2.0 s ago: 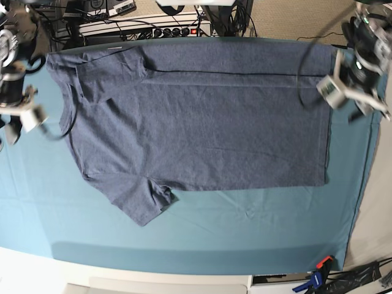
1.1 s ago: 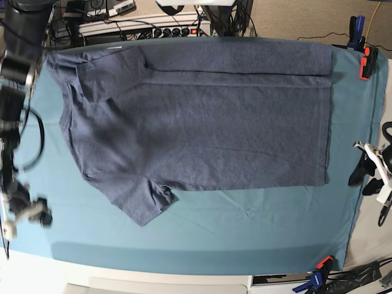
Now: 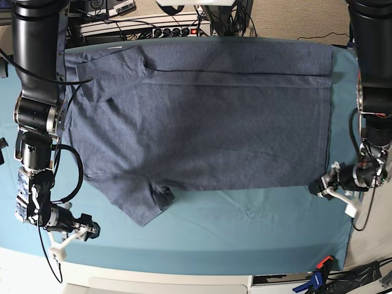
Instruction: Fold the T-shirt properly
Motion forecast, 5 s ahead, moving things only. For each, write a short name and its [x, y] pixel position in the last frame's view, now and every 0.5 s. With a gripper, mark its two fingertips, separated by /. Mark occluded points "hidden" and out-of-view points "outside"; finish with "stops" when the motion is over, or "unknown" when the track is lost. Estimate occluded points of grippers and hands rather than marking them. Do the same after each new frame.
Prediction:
robot's left gripper: [322, 187]/[314, 192] [335, 182]/[326, 188] [336, 176]/[328, 182] [330, 178]/[322, 183] [317, 181]/[309, 186] [319, 180]/[311, 185] [319, 180]/[311, 185] [316, 186]/[313, 188] [315, 186]/[314, 187] [311, 185]/[311, 185] [311, 186]/[310, 186]
robot's right gripper: [100, 227]/[89, 224] [99, 226]/[88, 223] [99, 226]/[88, 223] [99, 226]/[88, 223] [99, 226]/[88, 223] [99, 226]/[88, 223] [99, 226]/[88, 223] [99, 226]/[88, 223] [93, 222]/[82, 219] [97, 194]/[83, 192] [94, 181]/[80, 178]

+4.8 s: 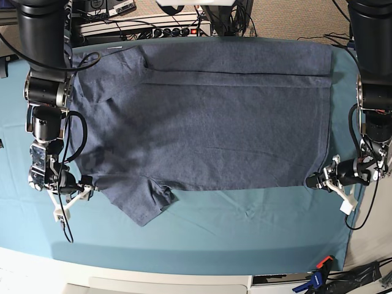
blue-grey T-shirt: [194, 118] [194, 118] [194, 118] [194, 118] [194, 118] [194, 118] [194, 118] [191, 103] [190, 98] [188, 91] [185, 87]
robot's left gripper: [311, 185]/[310, 186] [310, 186]/[310, 186] [311, 186]/[310, 186] [311, 186]/[310, 186] [311, 186]/[310, 186] [310, 184]/[309, 185] [324, 185]/[323, 185] [331, 154]/[330, 154] [342, 146]/[341, 147] [331, 125]/[330, 125] [338, 100]/[337, 100]
robot's right gripper: [93, 187]/[79, 185] [100, 181]/[86, 178] [112, 183]/[99, 180] [107, 179]/[105, 179] [106, 178]/[105, 178] [108, 178]/[108, 178] [99, 166]/[98, 166] [91, 151]/[90, 151] [86, 138]/[85, 138] [74, 129]/[73, 130] [75, 128]/[74, 129]

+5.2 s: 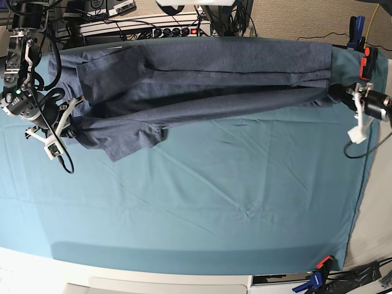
blue-grey T-shirt: [183, 86] [188, 88] [191, 88] [197, 97] [198, 98] [195, 92] [192, 83] [189, 80] stops
robot's left gripper: [332, 94]/[331, 94] [343, 129]/[343, 129] [342, 128]/[341, 128] [341, 164]/[341, 163] [343, 169]/[343, 168] [345, 147]/[344, 146] [341, 127]/[340, 126] [338, 105]/[338, 104] [339, 103]/[338, 102] [337, 90]/[337, 90] [337, 90]/[336, 90]
robot's right gripper: [75, 128]/[74, 129] [77, 127]/[76, 128] [72, 122]/[71, 122] [57, 129]/[56, 130] [57, 129]/[56, 130] [62, 118]/[61, 119] [43, 109]/[43, 110] [50, 98]/[49, 98] [56, 84]/[55, 84] [62, 77]/[61, 77] [61, 76]/[60, 76]

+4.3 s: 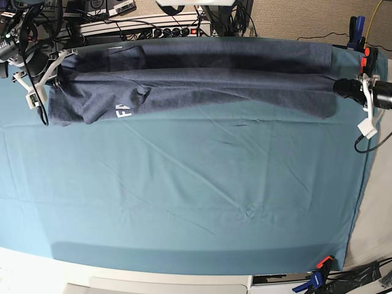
blue-grey T-shirt: [189, 78] [188, 78] [187, 77] [186, 77] [186, 77] [186, 77] [184, 76] [176, 78] [164, 79] [152, 80] [143, 80]
robot's left gripper: [338, 92]/[337, 91] [337, 90]/[336, 90] [341, 93]/[334, 88] [336, 92]/[328, 87] [335, 88]/[326, 85] [318, 81]/[311, 79] [314, 75]/[312, 74] [274, 85]/[272, 81] [239, 84]/[237, 79] [208, 83]/[207, 79] [194, 84]/[192, 80]
robot's right gripper: [64, 77]/[63, 78] [61, 76]/[60, 76] [62, 75]/[55, 77] [65, 78]/[52, 82] [65, 82]/[52, 86] [65, 83]/[52, 87] [65, 84]/[52, 88] [64, 84]/[51, 88] [64, 84]/[51, 88] [64, 84]/[51, 88] [68, 84]/[54, 87]

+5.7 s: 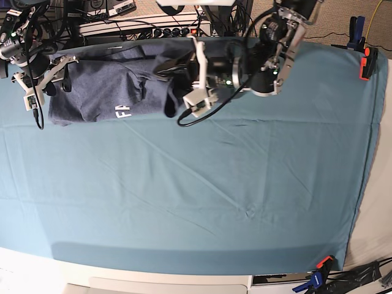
robot's left gripper: [161, 79]/[159, 76] [155, 81]/[154, 77] [146, 69]/[142, 57] [149, 79]/[144, 66] [152, 77]/[147, 65] stops
robot's right gripper: [70, 83]/[56, 86] [70, 83]/[56, 86] [70, 83]/[56, 86] [69, 84]/[56, 87] [32, 107]/[17, 102] [40, 100]/[28, 93] [78, 95]/[64, 92] [72, 97]/[58, 93] [76, 102]/[66, 97] [80, 98]/[70, 94] [102, 97]/[91, 97]

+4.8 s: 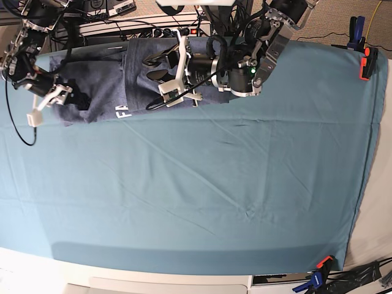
blue-grey T-shirt: [140, 78] [141, 78] [141, 78] [143, 79] [148, 78] [160, 75] [178, 73] [189, 74] stops
robot's left gripper: [152, 77]/[148, 64] [154, 78]/[149, 66] [154, 78]/[149, 66] [181, 107]/[174, 97] [273, 143]/[264, 135] [284, 129]/[275, 123] [283, 125]/[274, 118] stops
robot's right gripper: [94, 97]/[82, 96] [100, 97]/[89, 97] [88, 91]/[84, 91] [91, 95]/[89, 95] [104, 86]/[102, 87] [134, 72]/[132, 74] [162, 64]/[160, 65] [188, 76]/[186, 78] [202, 76]/[194, 80] [204, 97]/[189, 104] [243, 75]/[229, 85]

